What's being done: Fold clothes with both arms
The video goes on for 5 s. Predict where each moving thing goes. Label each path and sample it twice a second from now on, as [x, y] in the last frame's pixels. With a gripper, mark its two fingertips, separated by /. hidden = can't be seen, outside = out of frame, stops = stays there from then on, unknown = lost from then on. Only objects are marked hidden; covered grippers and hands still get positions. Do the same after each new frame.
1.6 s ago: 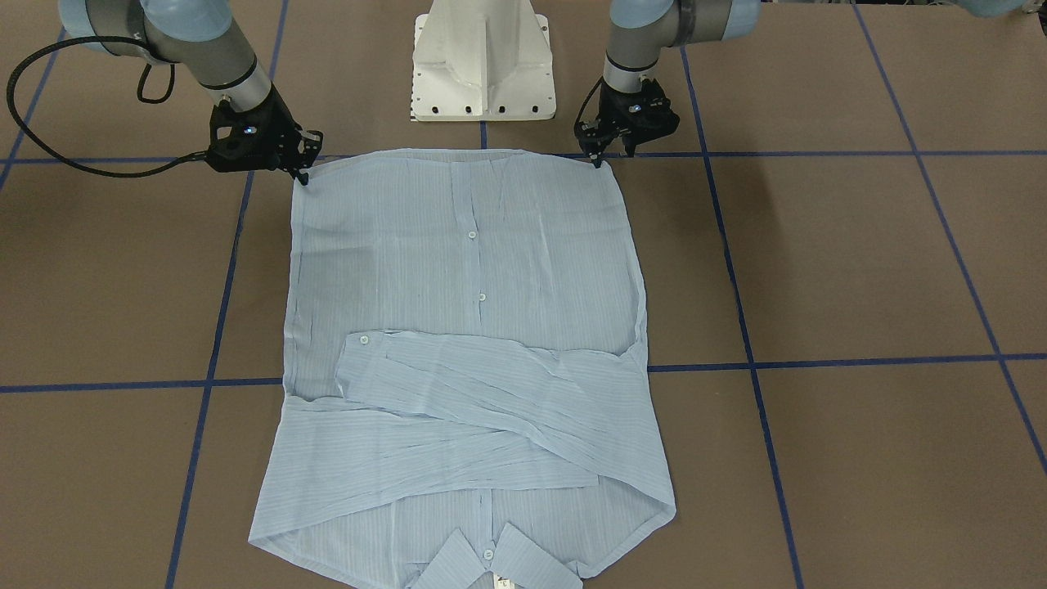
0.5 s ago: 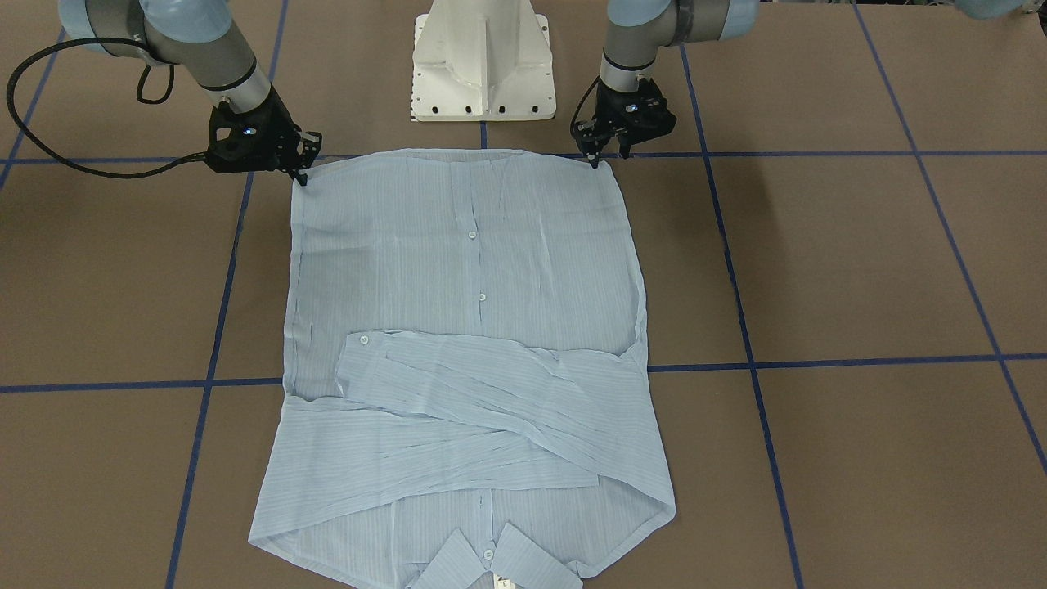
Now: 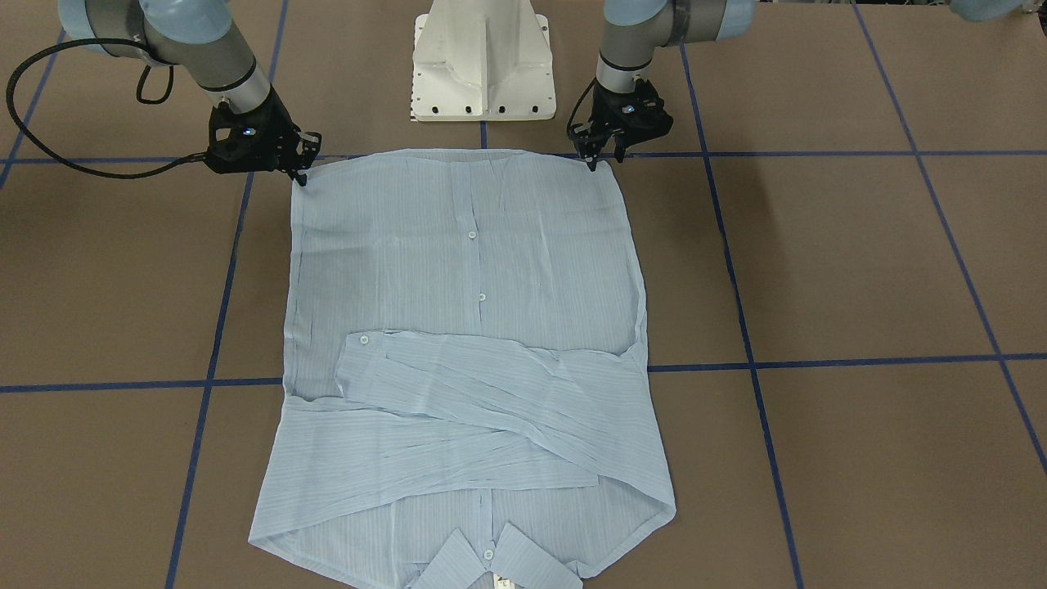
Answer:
light blue shirt: [466, 375] [466, 375] [466, 375] [466, 375] [466, 375] [466, 376] [466, 383] [466, 406] [467, 422] [469, 438] [469, 450]
robot's left gripper: [616, 162]/[591, 170] [615, 167]/[592, 173] [614, 168]/[594, 174] [615, 169]/[595, 175] [612, 171]/[599, 175] [602, 175]/[602, 175] [618, 194]/[618, 194] [648, 225]/[648, 225] [654, 299]/[654, 299] [681, 395]/[681, 395] [682, 461]/[682, 461]
robot's right gripper: [303, 184]/[302, 184] [302, 184]/[302, 184] [303, 184]/[302, 184] [302, 184]/[302, 184] [303, 184]/[302, 184] [301, 185]/[301, 185] [283, 196]/[283, 196] [273, 223]/[273, 223] [277, 301]/[277, 301] [274, 408]/[273, 408] [268, 478]/[268, 477]

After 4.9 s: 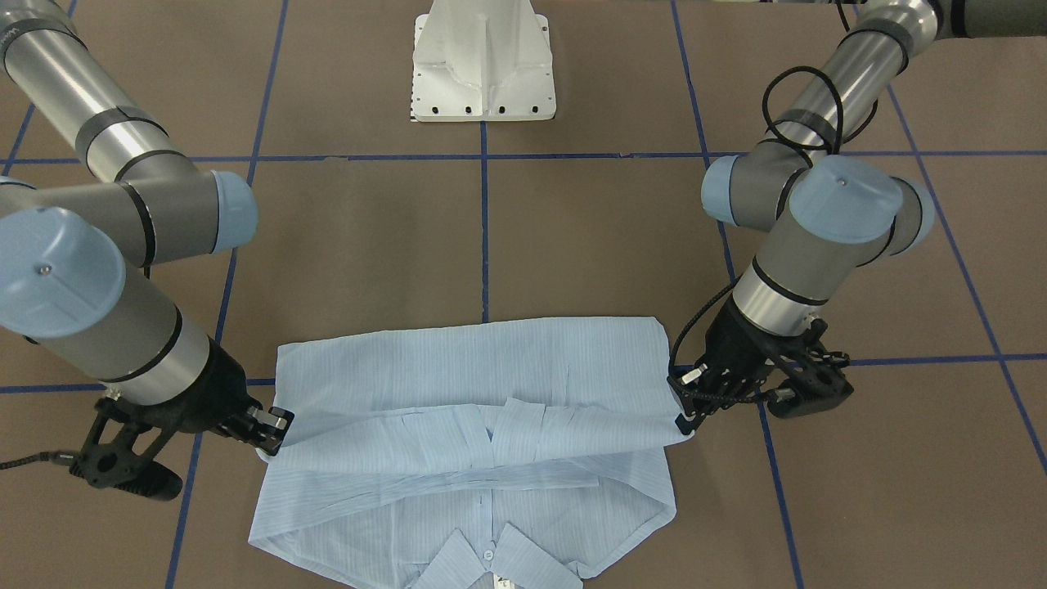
robot's left gripper: [681, 451]/[681, 451] [688, 475]/[688, 475] [690, 482]/[690, 482] [698, 480]/[682, 484] [723, 464]/[671, 475] [739, 450]/[687, 456] [752, 435]/[698, 437] [752, 431]/[698, 431] [761, 403]/[710, 401] [769, 369]/[718, 368] [761, 354]/[712, 352]
robot's right gripper: [273, 466]/[272, 466] [254, 494]/[253, 494] [255, 494]/[254, 494] [282, 500]/[243, 491] [269, 522]/[192, 513] [193, 544]/[110, 535] [164, 517]/[83, 510] [152, 512]/[70, 506] [123, 490]/[48, 482] [137, 446]/[66, 438] [178, 401]/[109, 393]

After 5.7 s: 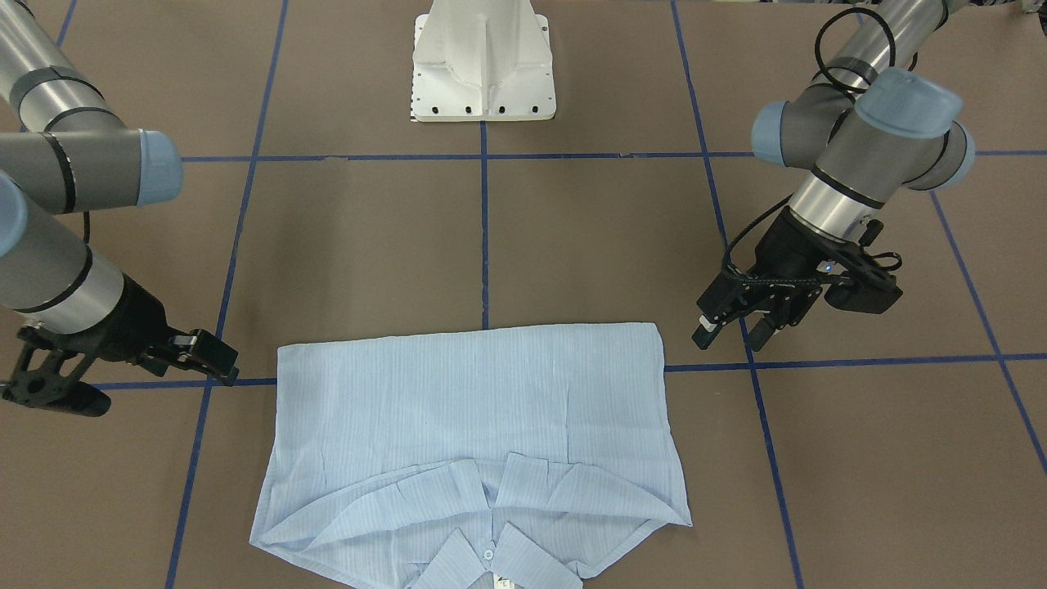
light blue shirt: [469, 453] [469, 453] [469, 453] [469, 453] [469, 453] [469, 452] [469, 452] [448, 440] [406, 407] [367, 359] [344, 275]
robot's left gripper: [746, 348]/[697, 345] [742, 346]/[693, 343] [739, 345]/[690, 342] [738, 344]/[689, 342] [738, 344]/[689, 341] [738, 343]/[689, 340] [737, 343]/[689, 340] [736, 341]/[688, 338] [732, 337]/[684, 333] [721, 326]/[672, 322] [718, 322]/[669, 318]
robot's right gripper: [246, 374]/[182, 367] [289, 357]/[228, 353] [295, 354]/[240, 350] [298, 354]/[251, 351] [301, 351]/[261, 348] [292, 350]/[279, 350] [288, 348]/[288, 348] [270, 321]/[269, 321] [225, 257]/[225, 257] [236, 169]/[236, 169] [274, 88]/[274, 89]

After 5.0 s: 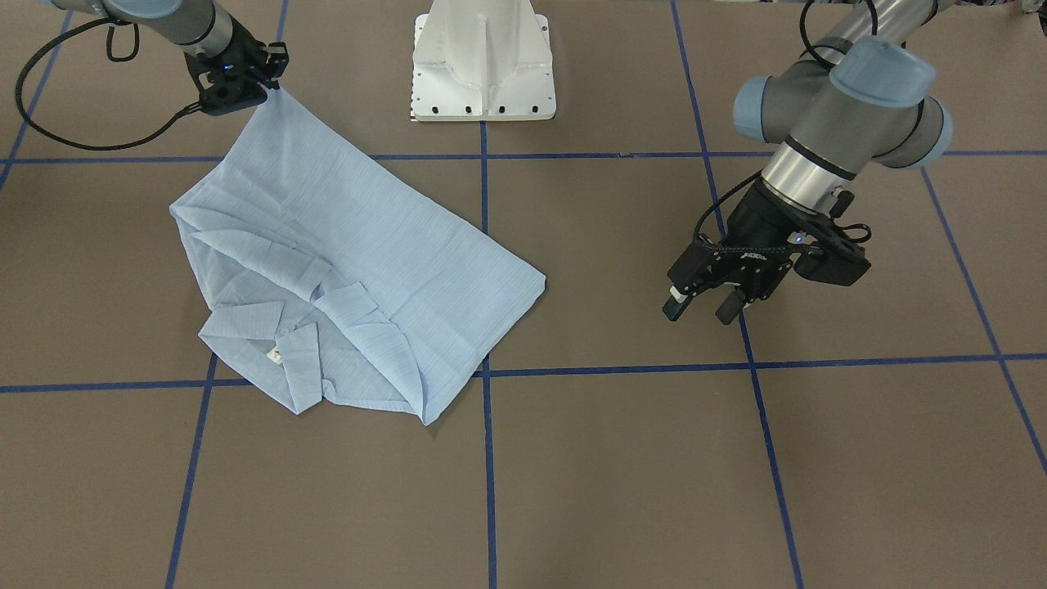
light blue shirt: [344, 272] [343, 259] [342, 246] [342, 234] stops
robot's left gripper: [718, 322]/[669, 318] [714, 318]/[665, 313] [676, 297]/[628, 292] [602, 253]/[558, 252] [545, 248]/[499, 253] [537, 262]/[492, 270] [535, 254]/[490, 262] [535, 251]/[491, 260] [530, 244]/[490, 253] [525, 246]/[492, 253] [519, 248]/[494, 252]
robot's right gripper: [276, 86]/[275, 86] [302, 44]/[300, 44] [334, 68]/[295, 83] [299, 109]/[243, 128] [286, 131]/[228, 148] [281, 133]/[223, 150] [275, 131]/[218, 148] stops

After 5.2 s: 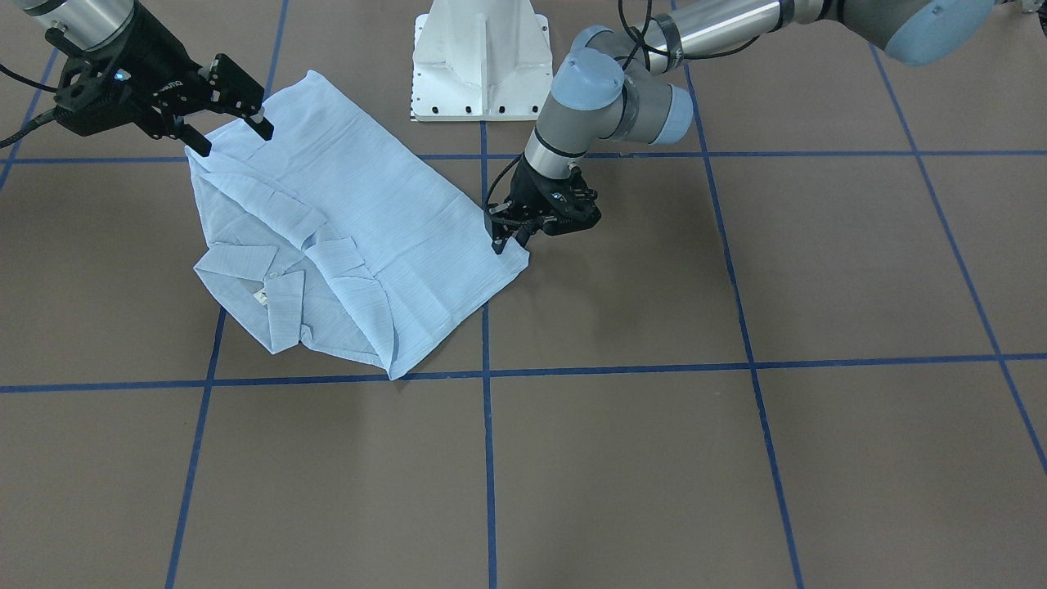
light blue shirt: [342, 234] [346, 237] [354, 244] [392, 284] [430, 324] [445, 340] stops
robot's left gripper: [518, 247]/[494, 252] [506, 251]/[505, 251] [522, 276]/[521, 276] [559, 329]/[559, 329] [571, 419]/[570, 419] [569, 465]/[569, 465] [567, 468]/[566, 468] [585, 466]/[555, 471] [634, 431]/[584, 437] [670, 373]/[614, 376] [681, 315]/[624, 316]
robot's right gripper: [270, 136]/[212, 152] [270, 137]/[212, 152] [264, 139]/[206, 155] [260, 143]/[202, 158] [253, 147]/[194, 162] [244, 151]/[185, 165] [244, 153]/[185, 168] [250, 158]/[190, 172] [283, 174]/[222, 188] [355, 196]/[294, 207] [410, 210]/[352, 220]

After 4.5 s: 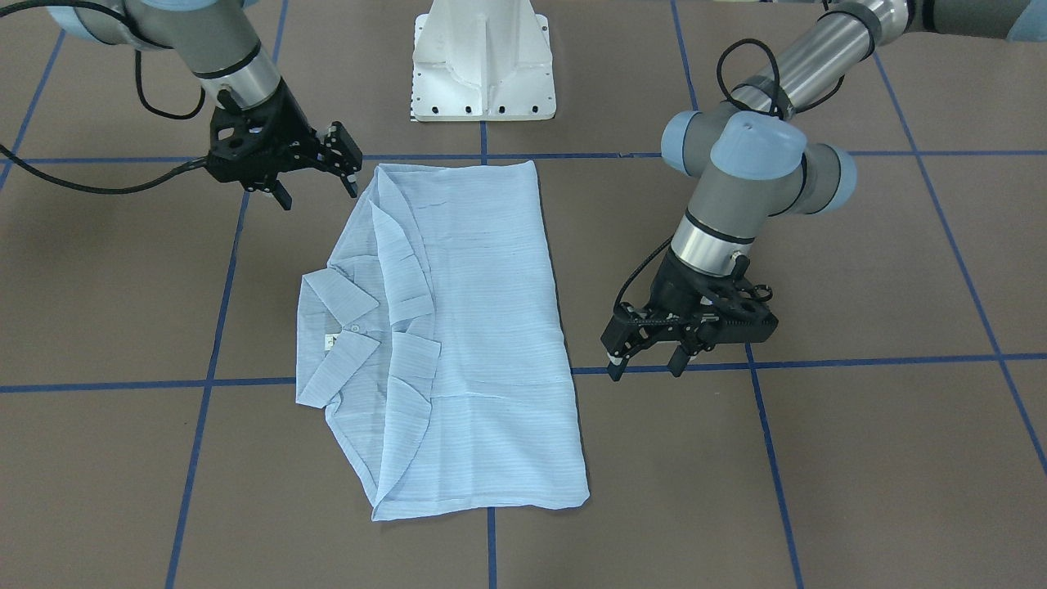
robot's left gripper: [669, 377]/[613, 380] [681, 316]/[623, 317] [680, 306]/[622, 307] [677, 304]/[620, 305] [675, 303]/[619, 304] [674, 303]/[618, 304] [672, 302]/[616, 303] [671, 302]/[614, 303] [671, 300]/[615, 301] [671, 298]/[614, 299] [624, 257]/[571, 256]
robot's right gripper: [351, 195]/[291, 207] [409, 209]/[350, 219] [418, 210]/[365, 221] [413, 212]/[362, 224] [407, 214]/[356, 226] [400, 220]/[348, 232] [378, 235]/[324, 247] [327, 255]/[270, 269] [325, 258]/[265, 277] [361, 263]/[300, 285] [337, 254]/[271, 273]

